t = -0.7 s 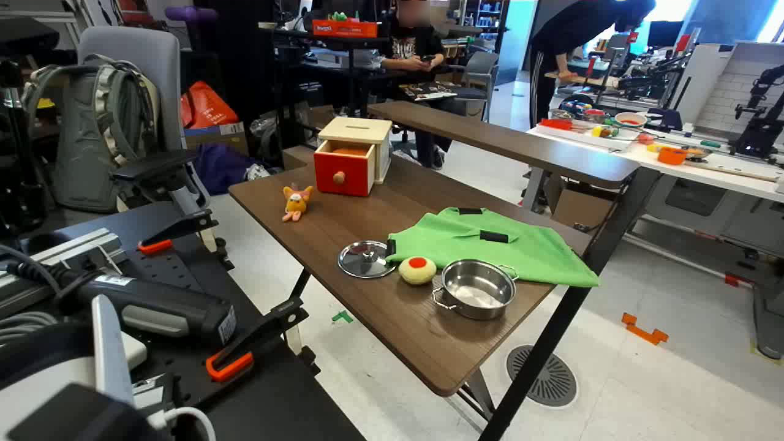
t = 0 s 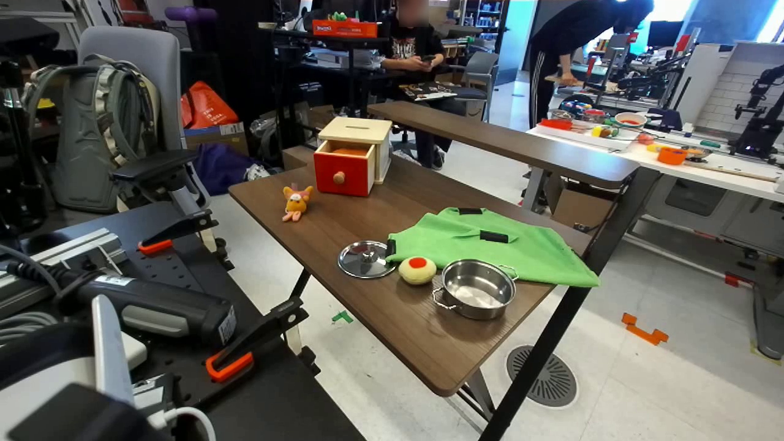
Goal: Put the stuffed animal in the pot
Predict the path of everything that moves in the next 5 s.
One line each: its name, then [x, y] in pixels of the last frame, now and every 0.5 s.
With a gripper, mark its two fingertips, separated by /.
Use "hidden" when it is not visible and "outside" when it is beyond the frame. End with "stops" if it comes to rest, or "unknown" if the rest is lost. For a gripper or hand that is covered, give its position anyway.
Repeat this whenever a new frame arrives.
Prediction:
orange stuffed animal: [295, 202] [295, 202] [295, 202] [295, 202] [295, 202] [296, 202] [299, 200] [302, 184] [346, 167] [389, 151] [429, 156]
gripper: outside [277, 71]/[254, 60] [301, 134]/[270, 123] [307, 161]/[275, 150] [309, 186]/[279, 174] [309, 211]/[288, 202] [303, 209]/[297, 206] [303, 191]/[298, 189] [325, 153]/[320, 151] [384, 139]/[379, 135] [435, 165]/[430, 159]

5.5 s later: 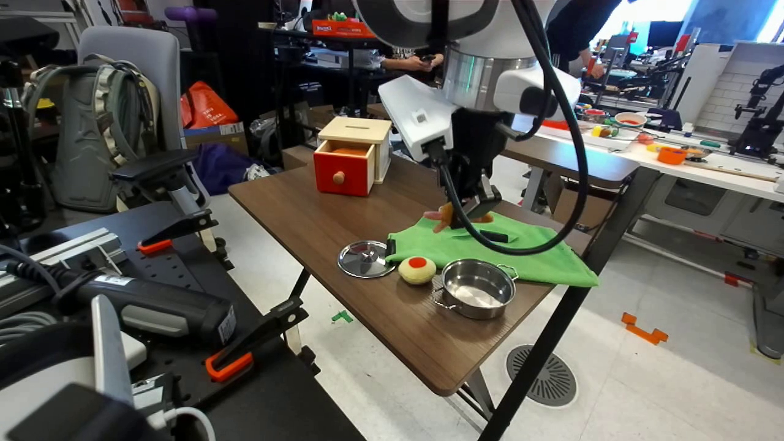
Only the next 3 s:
orange stuffed animal: [456, 216] [470, 249] [475, 261] [478, 273] [477, 279] stops
gripper: [456, 228]/[452, 222] [469, 261]/[465, 254] [472, 272]/[468, 265] [476, 283]/[472, 276] [476, 285]/[472, 277] [485, 293]/[472, 261] [493, 272]/[474, 229]

